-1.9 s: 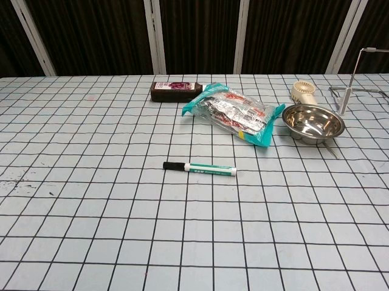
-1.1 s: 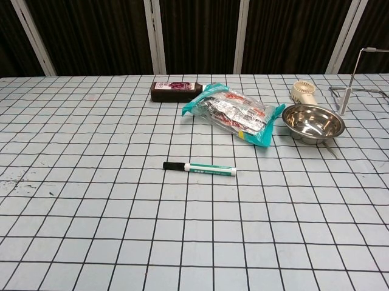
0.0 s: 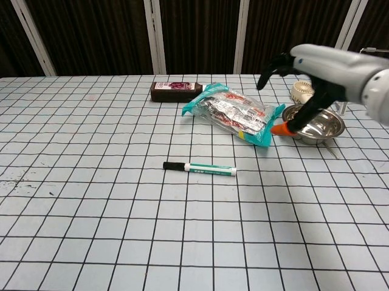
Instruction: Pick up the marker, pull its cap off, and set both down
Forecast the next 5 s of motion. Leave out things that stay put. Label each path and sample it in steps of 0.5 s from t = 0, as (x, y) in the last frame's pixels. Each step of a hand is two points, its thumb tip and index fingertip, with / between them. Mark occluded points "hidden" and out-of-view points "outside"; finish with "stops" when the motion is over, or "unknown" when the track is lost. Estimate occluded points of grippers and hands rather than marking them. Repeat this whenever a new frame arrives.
green and white marker: (205, 169) (205, 169) (205, 169) (205, 169) (205, 169) (205, 169) (205, 170) (204, 171) (199, 161) (212, 122) (224, 92)
black marker cap: (174, 166) (174, 166) (174, 166) (174, 166) (174, 166) (174, 166) (174, 168) (172, 169) (167, 155) (174, 115) (173, 87)
right hand: (273, 130)/(260, 88) (212, 145)/(206, 113) (202, 160)/(201, 136) (204, 167)/(203, 148) (207, 173)/(208, 158) (213, 174)/(215, 161) (215, 176)/(217, 165) (214, 178)/(215, 166) (209, 169)/(211, 157) (224, 132)/(227, 119) (242, 103)/(243, 85)

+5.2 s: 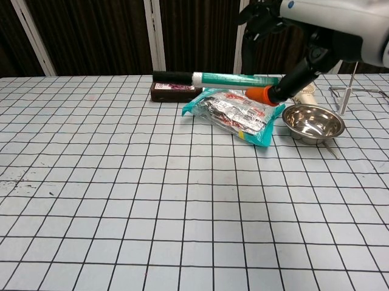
green and white marker: (229, 81) (169, 79) (139, 60) (115, 48) (111, 45) (114, 50) (116, 51) (118, 53) (117, 55) (129, 61) (163, 80)
black marker cap: (173, 78) (104, 80) (82, 57) (54, 46) (48, 41) (52, 46) (55, 47) (56, 48) (57, 51) (47, 53) (15, 75)
left hand: outside (7, 64)/(17, 5) (12, 78)/(23, 22) (26, 75)/(34, 29) (34, 61)/(40, 25) (44, 61)/(47, 34) (53, 62)/(56, 38) (55, 60)/(55, 39) (55, 62)/(55, 42) (42, 64)/(43, 46) (10, 85)/(11, 68)
right hand: (248, 93)/(248, 73) (190, 89)/(190, 68) (159, 70)/(163, 52) (137, 58)/(142, 39) (131, 56)/(138, 36) (134, 59)/(141, 41) (136, 61)/(142, 42) (138, 63)/(144, 45) (137, 65)/(144, 47) (150, 71)/(156, 53) (183, 90)/(187, 73)

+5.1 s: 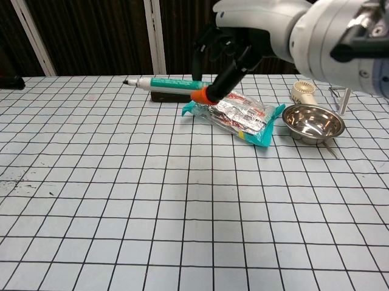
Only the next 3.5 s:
green and white marker: (174, 86) (217, 106) (235, 119) (241, 125) (247, 140) (254, 158) (260, 169) (260, 172)
black marker cap: (4, 82) (55, 137) (86, 165) (88, 176) stops
left hand: (0, 92)/(0, 75) (49, 145)/(50, 131) (77, 169)/(81, 141) (61, 166)/(65, 116) outside outside outside outside
right hand: (193, 96)/(197, 79) (235, 116)/(237, 99) (250, 129)/(252, 114) (253, 134)/(255, 119) (257, 149)/(258, 135) (262, 165)/(264, 153) (270, 174)/(269, 156) (280, 173)/(272, 130)

